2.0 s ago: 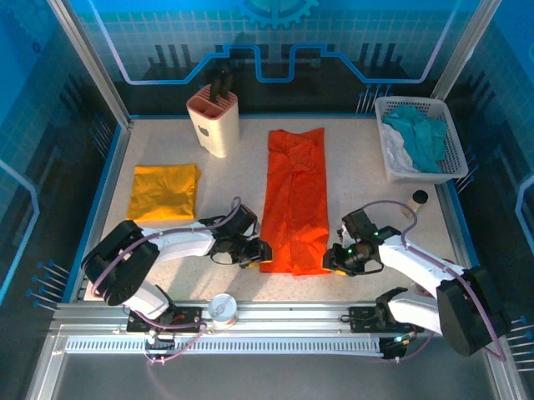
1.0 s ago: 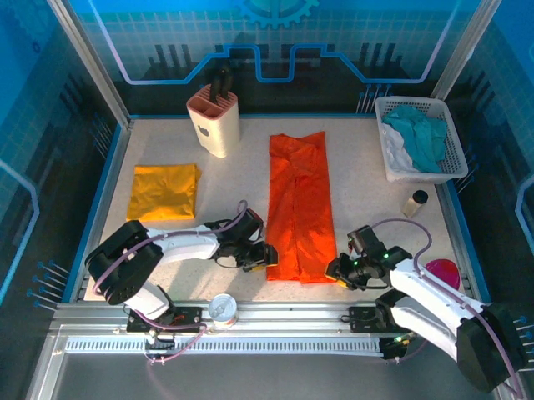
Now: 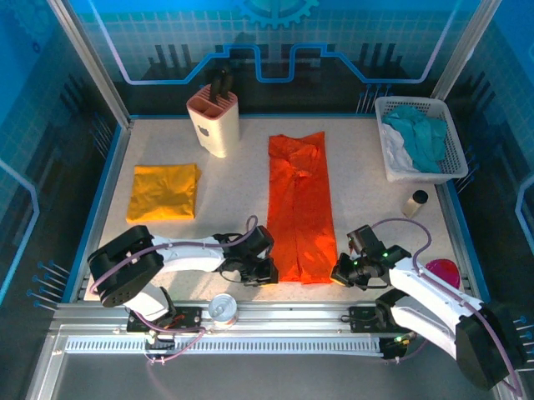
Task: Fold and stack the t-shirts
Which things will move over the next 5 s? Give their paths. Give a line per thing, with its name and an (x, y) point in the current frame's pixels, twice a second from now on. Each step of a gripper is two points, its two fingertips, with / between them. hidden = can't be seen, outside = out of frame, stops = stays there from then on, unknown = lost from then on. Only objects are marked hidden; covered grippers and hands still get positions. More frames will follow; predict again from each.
orange t-shirt: (300, 211) (300, 211) (300, 211) (300, 201) (300, 192) (300, 182) (299, 177) (299, 174) stops
robot's left gripper: (271, 284)/(276, 283) (267, 284)/(281, 282) (267, 282)/(277, 280) (271, 272)/(273, 272) (273, 256)/(274, 256) (278, 215)/(278, 215) (278, 184)/(278, 184) (274, 175)/(274, 175) (276, 173)/(278, 173) (262, 167)/(276, 161) (279, 188)/(288, 185)
robot's right gripper: (333, 278)/(334, 278) (333, 278)/(333, 278) (334, 278)/(334, 278) (335, 277)/(335, 277) (335, 257)/(335, 257) (331, 221)/(331, 221) (329, 187)/(329, 187) (325, 175)/(326, 175) (324, 173)/(324, 174) (314, 155)/(331, 170) (309, 181)/(319, 192)

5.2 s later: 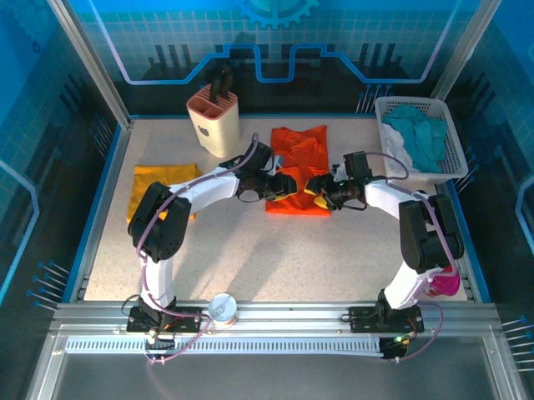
orange t-shirt: (299, 173) (299, 175) (301, 180) (302, 185) stops
robot's left gripper: (287, 195)/(296, 192) (281, 209)/(287, 207) (277, 214)/(283, 211) (275, 225)/(282, 222) (268, 217)/(281, 212) (259, 230)/(269, 227) (260, 232)/(268, 229) (265, 230)/(271, 227) (266, 230)/(271, 228) (268, 229)/(271, 228) (270, 228)/(272, 228)
robot's right gripper: (306, 190)/(314, 200) (305, 201)/(311, 208) (309, 207)/(315, 214) (314, 215)/(322, 223) (319, 209)/(331, 219) (327, 222)/(338, 229) (326, 227)/(336, 233) (326, 228)/(335, 233) stops

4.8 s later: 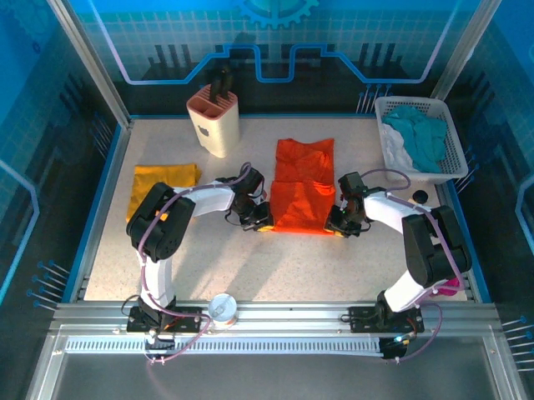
orange t-shirt: (304, 188) (303, 188) (304, 189) (302, 202) (305, 204) (306, 194) (306, 185) (306, 177) (306, 181) (307, 202) (307, 214)
robot's left gripper: (270, 229)/(272, 228) (271, 228)/(272, 228) (270, 228)/(271, 228) (272, 241)/(272, 240) (275, 236)/(275, 236) (282, 211)/(282, 211) (285, 197)/(285, 196) (283, 186)/(284, 186) (282, 199)/(282, 199) (281, 241)/(281, 241) (285, 236)/(285, 236)
robot's right gripper: (328, 230)/(333, 233) (320, 232)/(321, 232) (323, 231)/(323, 231) (330, 235)/(330, 235) (337, 232)/(337, 232) (337, 214)/(337, 214) (338, 195)/(338, 195) (337, 183)/(337, 183) (338, 194)/(338, 194) (342, 231)/(342, 231) (346, 227)/(346, 227)

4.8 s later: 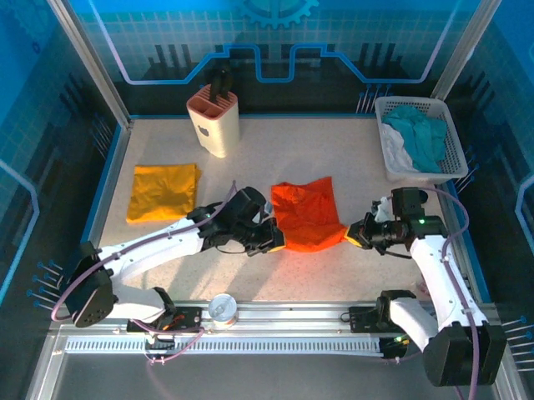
orange t-shirt: (307, 217) (307, 209) (306, 201) (306, 193) (305, 185) (303, 179) (300, 182) (301, 228) (303, 238) (303, 235) (304, 233)
robot's left gripper: (284, 245)/(284, 245) (280, 226)/(281, 226) (279, 211)/(279, 210) (277, 197)/(278, 197) (276, 187)/(277, 187) (276, 179)/(276, 179) (273, 215)/(274, 214) (271, 258)/(272, 257) (265, 242)/(265, 242) (264, 227)/(265, 227) (267, 217)/(269, 216)
robot's right gripper: (346, 236)/(346, 236) (343, 211)/(343, 211) (339, 198)/(339, 198) (337, 185)/(337, 185) (335, 177)/(335, 177) (334, 171)/(334, 171) (336, 201)/(336, 201) (344, 248)/(344, 248) (343, 233)/(343, 233) (336, 220)/(336, 220) (333, 207)/(333, 207)

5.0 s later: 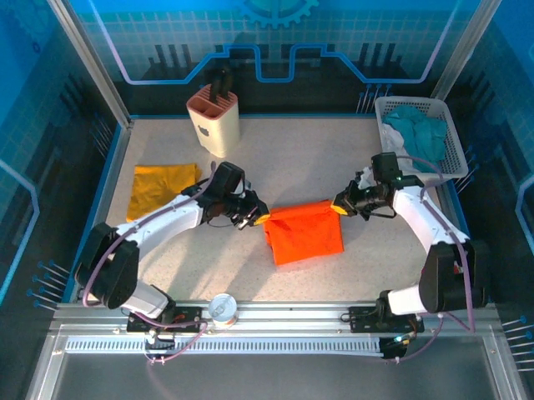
orange t-shirt: (304, 233) (305, 226) (305, 226) (305, 226) (305, 226) (294, 223) (289, 223) (289, 222) (289, 221) (282, 218) (277, 217)
robot's left gripper: (267, 218)/(269, 216) (267, 208)/(272, 204) (266, 213)/(273, 207) (279, 239)/(287, 233) (300, 236)/(305, 232) (290, 235)/(294, 232) (286, 208)/(291, 204) (277, 213)/(282, 210) (277, 213)/(281, 210) (263, 208)/(271, 202) (257, 210)/(265, 204)
robot's right gripper: (333, 207)/(333, 207) (324, 192)/(331, 198) (319, 179)/(337, 196) (316, 201)/(333, 213) (305, 211)/(318, 226) (309, 215)/(322, 230) (303, 186)/(316, 201) (286, 183)/(299, 197) (290, 178)/(303, 192) (296, 169)/(311, 183) (273, 202)/(289, 213)

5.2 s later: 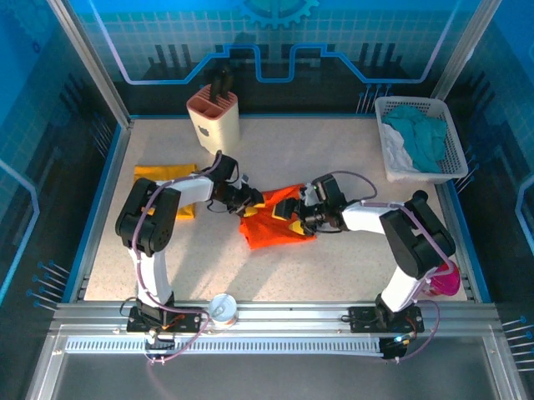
orange t-shirt: (277, 217) (276, 217) (276, 217) (276, 217) (276, 217) (276, 217) (277, 217) (276, 212) (240, 197) (209, 186) (184, 177)
robot's left gripper: (257, 212)/(264, 206) (251, 208)/(260, 200) (229, 230)/(242, 222) (233, 233)/(246, 226) (237, 229)/(250, 221) (238, 231)/(252, 223) (246, 227)/(253, 222) (248, 215)/(249, 215) (217, 191)/(218, 191) (185, 183)/(186, 183) (170, 167)/(171, 167)
robot's right gripper: (274, 216)/(289, 227) (274, 214)/(288, 226) (273, 206)/(290, 216) (275, 207)/(292, 218) (275, 207)/(292, 217) (276, 206)/(292, 217) (276, 210)/(292, 221) (288, 200)/(302, 213) (293, 196)/(306, 209) (290, 195)/(303, 209) (289, 195)/(301, 208)

